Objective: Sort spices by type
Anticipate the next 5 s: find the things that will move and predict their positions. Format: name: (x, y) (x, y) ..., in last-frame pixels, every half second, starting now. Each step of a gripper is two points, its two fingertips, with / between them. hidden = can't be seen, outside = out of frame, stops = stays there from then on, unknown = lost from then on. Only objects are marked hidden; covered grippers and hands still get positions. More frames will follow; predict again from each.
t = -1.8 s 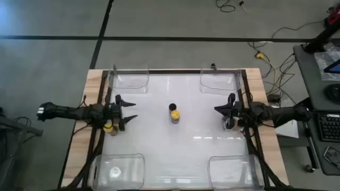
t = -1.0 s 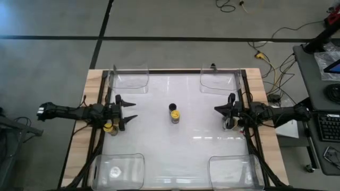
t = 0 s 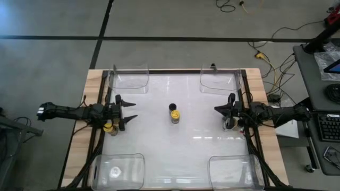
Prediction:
robot's right gripper: (213, 109)/(213, 109) (213, 109)/(213, 109) (213, 110)/(213, 110) (217, 111)/(222, 105) (223, 113)/(231, 105) (225, 115)/(231, 106) (225, 116)/(231, 108) (224, 110)/(232, 103) (227, 113)/(234, 106) (228, 109)/(237, 103) (228, 112)/(237, 108)

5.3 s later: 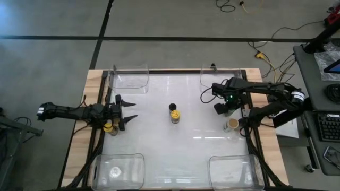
spice jar with green lid: (230, 110) (229, 110) (228, 110) (231, 100) (233, 90) (233, 83) (228, 84) (224, 84) (215, 83) stops
robot's right gripper: (227, 112)/(234, 110) (224, 111)/(232, 109) (224, 110)/(230, 108) (222, 86)/(228, 86) (233, 80)/(239, 81) (232, 81)/(238, 82) (230, 83)/(236, 85) (222, 83)/(228, 84) (212, 82)/(218, 83) stops

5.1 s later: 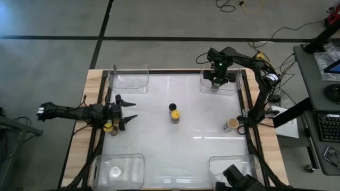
spice jar with yellow lid: (175, 117) (175, 117) (175, 117) (175, 117) (175, 117) (175, 117) (175, 117) (175, 117) (175, 117) (172, 120) (169, 123)
robot's left gripper: (136, 105)/(138, 115) (136, 105)/(138, 115) (136, 105)/(138, 115) (136, 105)/(138, 115) (134, 101)/(134, 107) (128, 90)/(127, 95) (135, 91)/(134, 97) (138, 95)/(141, 103) (139, 99)/(143, 106) stops
robot's right gripper: (213, 84)/(219, 84) (212, 83)/(221, 84) (210, 77)/(221, 78) (204, 84)/(214, 82) (180, 108)/(188, 101) (179, 111)/(186, 103) (179, 123)/(186, 112) (181, 122)/(187, 111) (183, 110)/(191, 101) (179, 118)/(186, 109) (171, 122)/(179, 113)

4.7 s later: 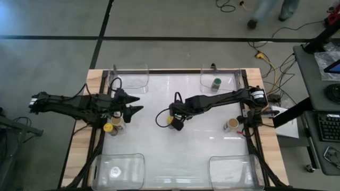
spice jar with yellow lid: (171, 122) (168, 124) (168, 124) (168, 124) (168, 124) (168, 124) (171, 124) (190, 142) (220, 170) (222, 178) (220, 180)
robot's right gripper: (176, 121)/(183, 112) (172, 124)/(178, 115) (170, 127)/(173, 115) (168, 127)/(169, 115) (167, 127)/(169, 118) (167, 127)/(168, 118) (167, 126)/(168, 118) (187, 149)/(186, 139) (220, 177)/(218, 167) (223, 185)/(222, 176) (221, 185)/(221, 176)

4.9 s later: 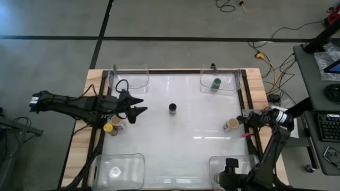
robot's left gripper: (144, 101)/(148, 108) (149, 100)/(152, 106) (155, 100)/(156, 106) (155, 99)/(156, 105) (156, 96)/(158, 105) stops
robot's right gripper: (222, 185)/(221, 176) (220, 187)/(220, 177) (220, 189)/(220, 179) (220, 189)/(220, 180) outside/(221, 178) outside/(222, 180) (221, 189)/(222, 175) (219, 178)/(219, 174) (220, 172)/(220, 172) (221, 175)/(221, 175) (221, 179)/(221, 179)

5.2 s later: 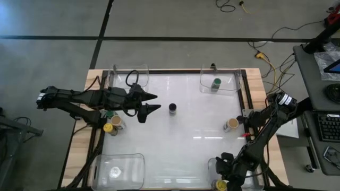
robot's left gripper: (158, 97)/(161, 105) (158, 97)/(161, 105) (158, 97)/(161, 105) (158, 97)/(161, 106) (158, 97)/(162, 106) (161, 101)/(165, 109) (137, 104)/(142, 112) (121, 107)/(124, 116) (119, 120)/(118, 130) (105, 135)/(103, 146) (100, 133)/(100, 145)
robot's right gripper: (223, 180)/(223, 180) (222, 182)/(222, 182) (223, 170)/(223, 170) (216, 165)/(216, 165) (213, 159)/(213, 159) (213, 160)/(213, 160) (207, 156)/(207, 156) (183, 141)/(183, 141) (161, 132)/(163, 128) (157, 130)/(161, 121) (157, 131)/(161, 120)

